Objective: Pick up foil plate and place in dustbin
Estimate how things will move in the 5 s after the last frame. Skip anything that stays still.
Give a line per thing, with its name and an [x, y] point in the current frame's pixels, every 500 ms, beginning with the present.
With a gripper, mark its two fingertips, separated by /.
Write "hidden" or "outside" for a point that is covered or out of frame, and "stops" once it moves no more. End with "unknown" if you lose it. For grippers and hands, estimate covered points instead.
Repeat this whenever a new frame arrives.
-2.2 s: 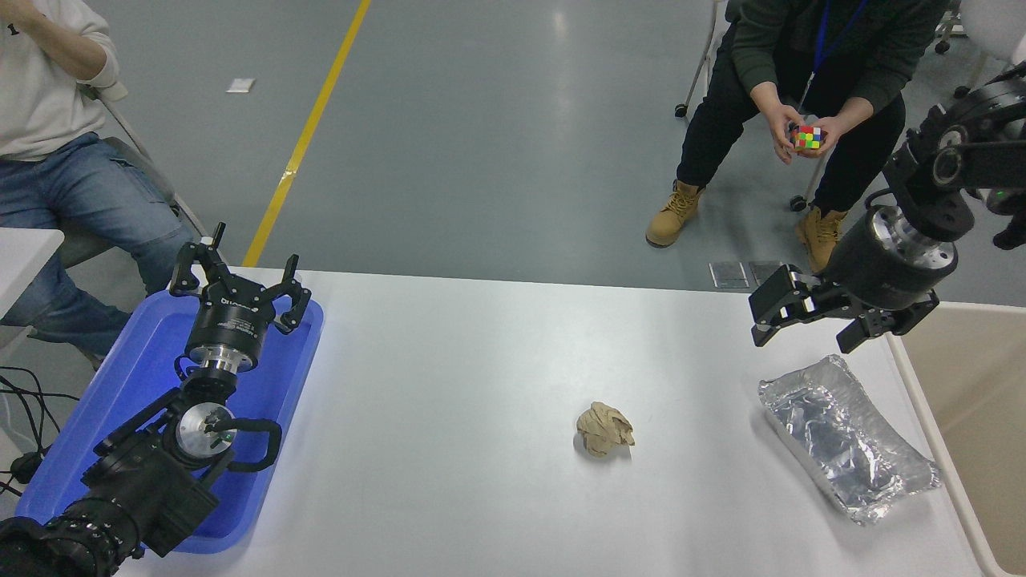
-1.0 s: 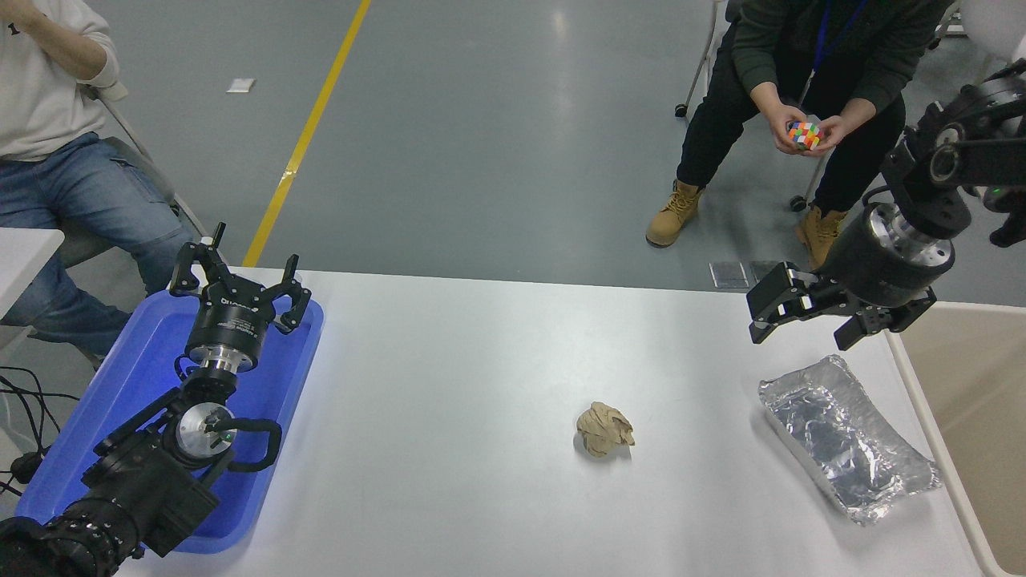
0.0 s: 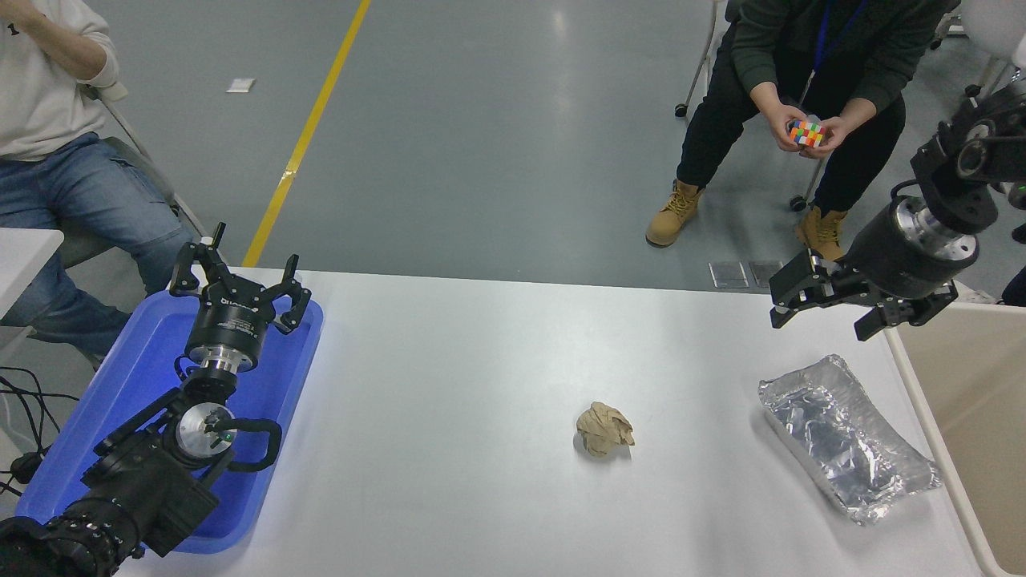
silver foil plate: [846, 438] [846, 438] [846, 438] [846, 438] [846, 438] [846, 438] [846, 438] [850, 444] [848, 451] [866, 406] [910, 307]
robot's right gripper: [781, 319]/[859, 331] [838, 327]/[922, 345] [906, 351]/[987, 390] [983, 418]/outside [960, 433]/[1020, 501] [912, 458]/[962, 525] [897, 472]/[940, 530] [902, 500]/[920, 523] [908, 514]/[908, 514] [928, 485]/[928, 485] [992, 359]/[992, 359]

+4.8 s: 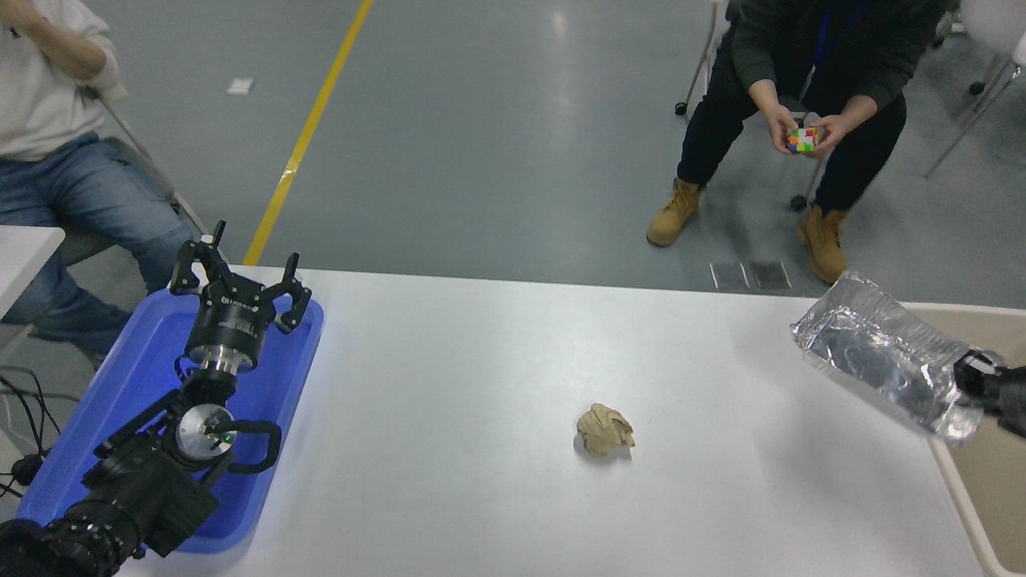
silver foil plate: [890, 354] [944, 227] [974, 179] [1016, 178] [1024, 254] [1024, 350] [1024, 417] [1024, 433] hidden hidden hidden
robot's right gripper: [965, 414]/[965, 414] outside outside outside outside outside outside outside outside outside [861, 145]/[924, 177]

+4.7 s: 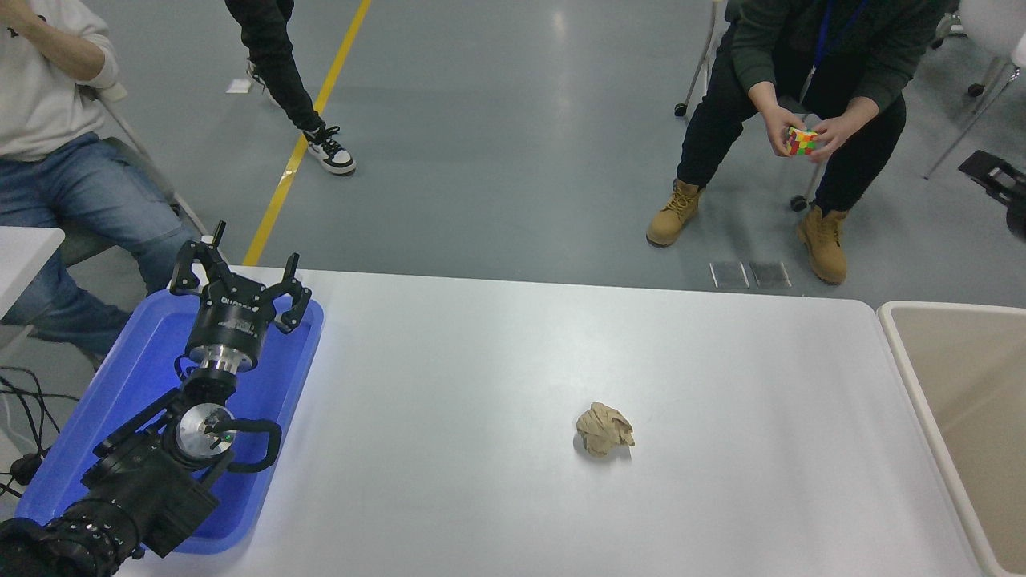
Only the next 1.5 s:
robot's right gripper: [973, 163]/outside [789, 163]/[855, 185] [730, 254]/[803, 262] unknown

